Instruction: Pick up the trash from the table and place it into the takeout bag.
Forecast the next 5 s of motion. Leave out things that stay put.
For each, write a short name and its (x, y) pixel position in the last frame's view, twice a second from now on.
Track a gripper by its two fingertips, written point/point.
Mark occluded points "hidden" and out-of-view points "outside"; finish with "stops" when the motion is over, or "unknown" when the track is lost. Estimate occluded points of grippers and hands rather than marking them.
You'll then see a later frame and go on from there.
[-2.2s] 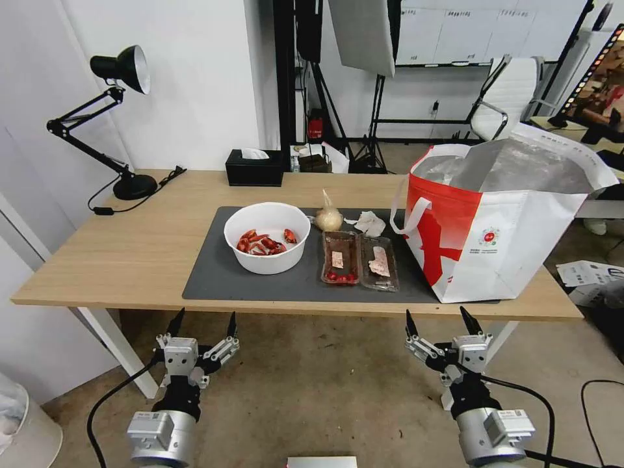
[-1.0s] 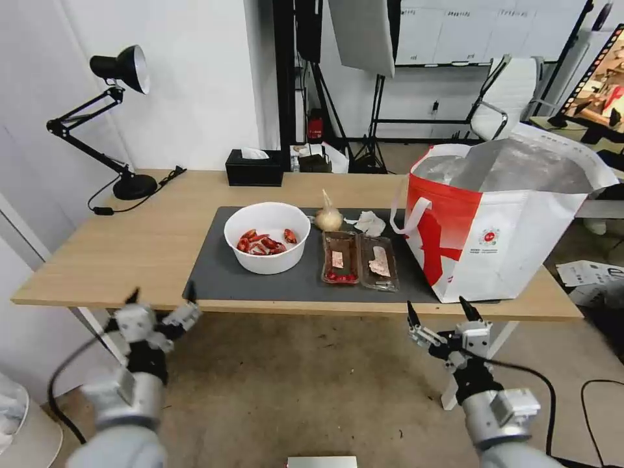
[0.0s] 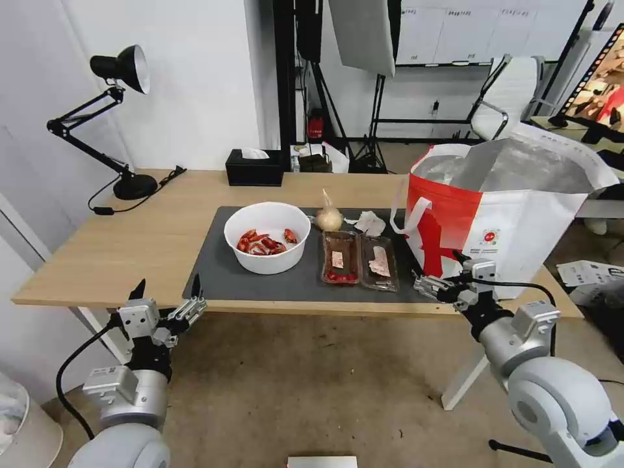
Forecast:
clear plastic clamshell container: (359, 261) (359, 261) (359, 261) (359, 261) (359, 261) (359, 261) (357, 261) (355, 260) (352, 258) (348, 257) (336, 256)
robot's left gripper: (142, 283)/(198, 276) (144, 284)/(200, 278) (151, 283)/(206, 278) (155, 283)/(210, 280) (157, 286)/(211, 283) (154, 287)/(208, 284) (155, 287)/(209, 284) (154, 288)/(208, 285) stops
robot's right gripper: (455, 253)/(410, 260) (451, 259)/(406, 266) (441, 294)/(418, 262) (404, 307)/(388, 272) (386, 295)/(371, 261) (381, 294)/(367, 260) (383, 292)/(369, 258) (385, 297)/(371, 263) (389, 286)/(375, 253) (376, 264)/(360, 236) (353, 268)/(330, 245)

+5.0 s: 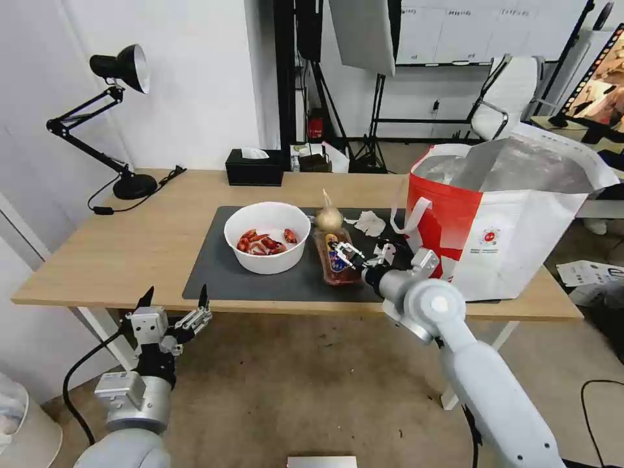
robot's left gripper: (150, 290)/(205, 287) (148, 288)/(203, 284) (156, 287)/(209, 284) (213, 289)/(253, 282) (278, 285)/(305, 277) (300, 277)/(328, 266) (311, 278)/(341, 265) (313, 276)/(343, 262) (315, 279)/(344, 265) (322, 278)/(341, 268) (328, 273)/(331, 271)
robot's right gripper: (353, 268)/(330, 245) (354, 237)/(332, 214) (337, 229)/(321, 239) (334, 236)/(334, 237) stops

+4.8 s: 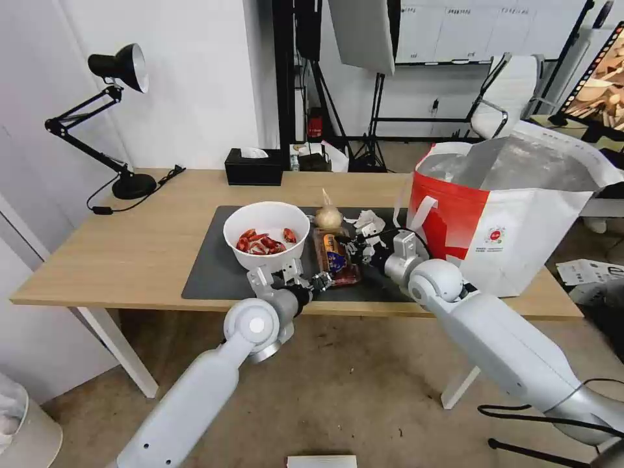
clear plastic clamshell container: (336, 257) (333, 256) (336, 242) (302, 217) (290, 191) (338, 86) (474, 58) (490, 105) hidden hidden hidden
white bowl with red food scraps: (267, 237) (267, 237) (264, 235) (250, 228) (255, 235) stops
robot's left gripper: (324, 277)/(334, 272) (331, 271)/(331, 271) (333, 260)/(333, 260) (299, 246)/(299, 246) (295, 233)/(296, 233) (312, 115)/(312, 115) (446, 102)/(446, 102) (443, 124)/(448, 131) (428, 93)/(456, 123) (314, 140)/(354, 169) (237, 214)/(280, 235)
robot's right gripper: (337, 238)/(336, 238) (337, 239)/(337, 239) (350, 210)/(349, 210) (395, 210)/(371, 213) (401, 222)/(364, 232) (389, 273)/(351, 289) (382, 282)/(344, 297) (382, 283)/(344, 298) (383, 280)/(345, 295) (400, 267)/(359, 278) (444, 267)/(398, 275)

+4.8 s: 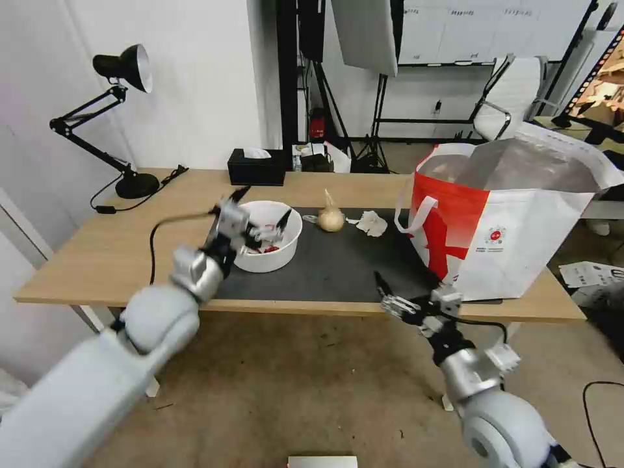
robot's left gripper: (251, 181)/(293, 206) (202, 272)/(247, 286) (204, 280)/(249, 292) (204, 284)/(249, 296) (206, 286)/(251, 298) (205, 284)/(250, 297) (199, 283)/(245, 295) stops
robot's right gripper: (417, 264)/(374, 272) (462, 291)/(412, 298) (457, 309)/(407, 312) (452, 311)/(403, 314) (448, 310)/(400, 313) (404, 261)/(363, 271) (374, 231)/(335, 236) (381, 210)/(342, 208) (395, 210)/(357, 204) (392, 206)/(357, 200) (389, 209)/(355, 204)

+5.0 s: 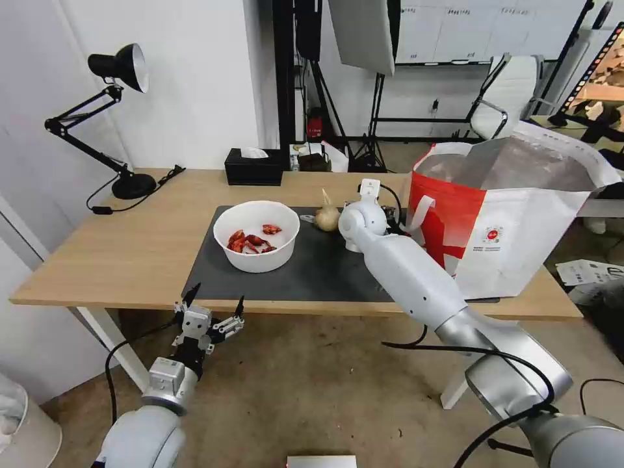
crumpled white tissue: hidden hidden hidden hidden hidden hidden (376, 167) (414, 158) (460, 148) (492, 142) (477, 158)
robot's right gripper: (389, 209)/(355, 204) (384, 217)/(352, 212) (382, 219)/(351, 214) (371, 226)/(357, 223) (365, 227)/(365, 227) (371, 220)/(371, 220) (384, 178)/(384, 178) (406, 117)/(406, 117) (511, 134)/(511, 134) (532, 143)/(505, 136) (533, 165)/(485, 145)

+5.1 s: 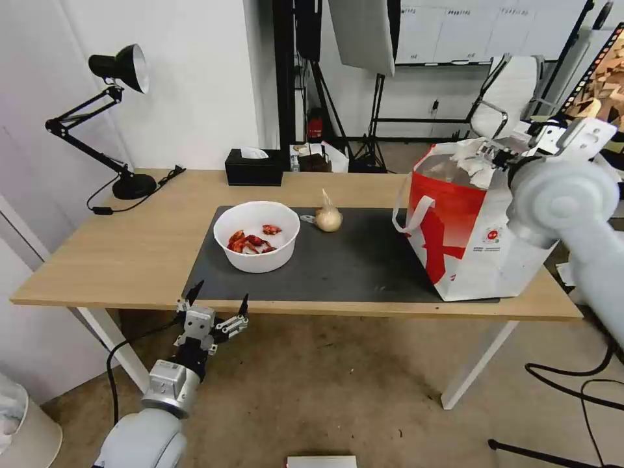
robot's left gripper: (201, 283)/(248, 296) (201, 283)/(248, 295) (201, 282)/(248, 295) (199, 279)/(248, 293) (175, 278)/(228, 288) (165, 289)/(219, 296) (171, 291)/(224, 299) (174, 292)/(227, 300) (191, 284)/(241, 294) (185, 286)/(235, 296) (181, 290)/(231, 299)
robot's right gripper: (535, 168)/(487, 146) (528, 168)/(485, 140) (558, 133)/(498, 139) (549, 141)/(491, 146) (438, 143)/(396, 156) (436, 253)/(395, 262) (436, 281)/(395, 286) (430, 288)/(391, 292) (411, 263)/(375, 268) (368, 209)/(333, 213) (357, 205)/(324, 210)

